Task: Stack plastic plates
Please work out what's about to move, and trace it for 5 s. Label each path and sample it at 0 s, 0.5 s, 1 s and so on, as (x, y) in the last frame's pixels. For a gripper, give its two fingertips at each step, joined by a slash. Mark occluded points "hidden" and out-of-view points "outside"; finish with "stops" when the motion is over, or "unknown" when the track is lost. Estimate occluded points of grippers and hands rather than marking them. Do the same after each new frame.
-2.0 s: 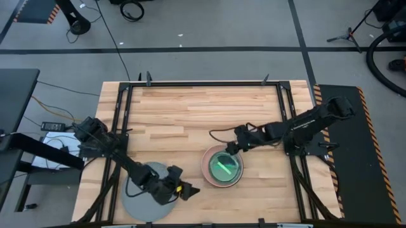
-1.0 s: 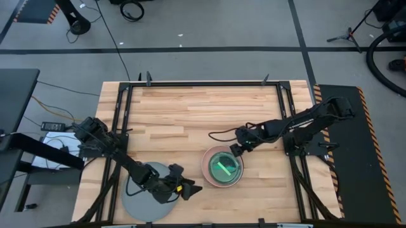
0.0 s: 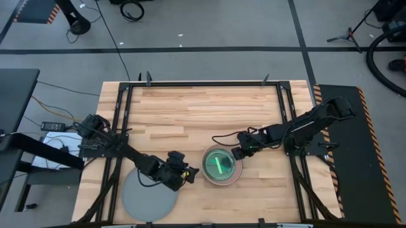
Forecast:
pink plastic plate: (221, 165) (221, 162) (219, 157) (219, 162) (218, 162) (217, 165) (219, 172) (219, 175) (227, 174) stops
translucent green plate: (219, 164) (221, 160) (220, 154) (220, 159) (219, 160) (217, 162) (218, 168) (217, 172) (229, 171) stops
robot's left gripper: (189, 165)/(199, 170) (187, 167)/(197, 172) (186, 168)/(196, 167) (197, 161)/(206, 159) (194, 162)/(204, 161) (196, 162)/(206, 163) (202, 174)/(212, 175) (199, 180)/(208, 182) (207, 174)/(214, 173) stops
robot's right gripper: (234, 157)/(238, 156) (235, 157)/(237, 156) (234, 148)/(235, 148) (236, 156)/(237, 156) (232, 152)/(236, 152) (229, 153)/(233, 152) (235, 157)/(240, 156) (236, 158)/(241, 157) (235, 158)/(241, 157) (237, 158)/(242, 157) (257, 160)/(263, 157)

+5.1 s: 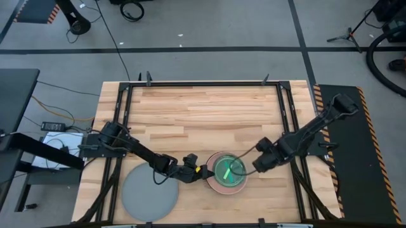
pink plastic plate: (226, 174) (226, 174) (226, 172) (225, 170) (224, 168) (205, 179) (183, 187) (147, 189) (142, 196) (146, 198) (151, 195)
translucent green plate: (228, 171) (228, 171) (227, 170) (224, 168) (222, 167) (204, 175) (183, 183) (147, 186) (142, 193) (146, 193) (152, 191)
robot's left gripper: (205, 176)/(212, 175) (206, 175)/(213, 174) (206, 173)/(214, 172) (207, 169)/(214, 169) (209, 167)/(213, 168) (204, 162)/(208, 163) (167, 173)/(170, 177) (134, 168)/(135, 175) (144, 179)/(143, 185) (147, 179)/(146, 185) (152, 172)/(151, 180)
robot's right gripper: (262, 162)/(268, 158) (256, 175)/(258, 168) (242, 178)/(241, 170) (239, 179)/(239, 171) (244, 176)/(246, 169) (251, 172)/(254, 165) (256, 178)/(260, 171) (249, 175)/(255, 170) (232, 174)/(236, 171) (231, 175)/(235, 173) (226, 169)/(231, 166)

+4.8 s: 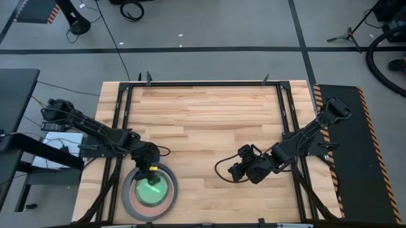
robot's left gripper: (152, 173)/(151, 180) (149, 176)/(148, 185) (149, 164)/(151, 174) (161, 164)/(162, 174) (169, 166)/(168, 178) (181, 149)/(178, 158) (186, 131)/(186, 131) (185, 100)/(185, 100) (184, 98)/(184, 98) (177, 105)/(177, 105) (167, 114)/(166, 114)
robot's right gripper: (228, 171)/(232, 168) (226, 170)/(231, 166) (227, 171)/(231, 168) (229, 173)/(233, 170) (227, 169)/(231, 165) (217, 152)/(221, 149) (207, 138)/(211, 134) (213, 111)/(215, 105) (212, 100)/(213, 96) (218, 97)/(218, 96) (234, 94)/(234, 93)

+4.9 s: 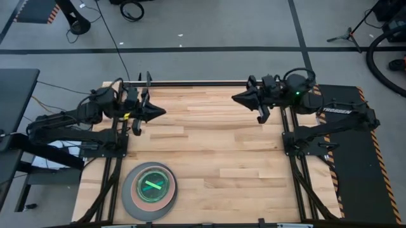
robot's left gripper: (166, 111)/(166, 111) (167, 117)/(167, 117) (164, 109)/(164, 109) (145, 107)/(145, 108) (144, 113)/(144, 113) (144, 111)/(144, 111) (148, 113)/(148, 114) (157, 125)/(157, 125) (152, 118)/(152, 118) (156, 132)/(156, 132) (158, 138)/(158, 139)
robot's right gripper: (232, 97)/(231, 97) (233, 89)/(233, 88) (234, 98)/(234, 97) (244, 93)/(244, 92) (237, 102)/(237, 102) (247, 120)/(246, 119) (262, 118)/(262, 117) (268, 127)/(268, 126) (256, 137)/(256, 136) (254, 145)/(254, 145) (254, 145)/(254, 145)

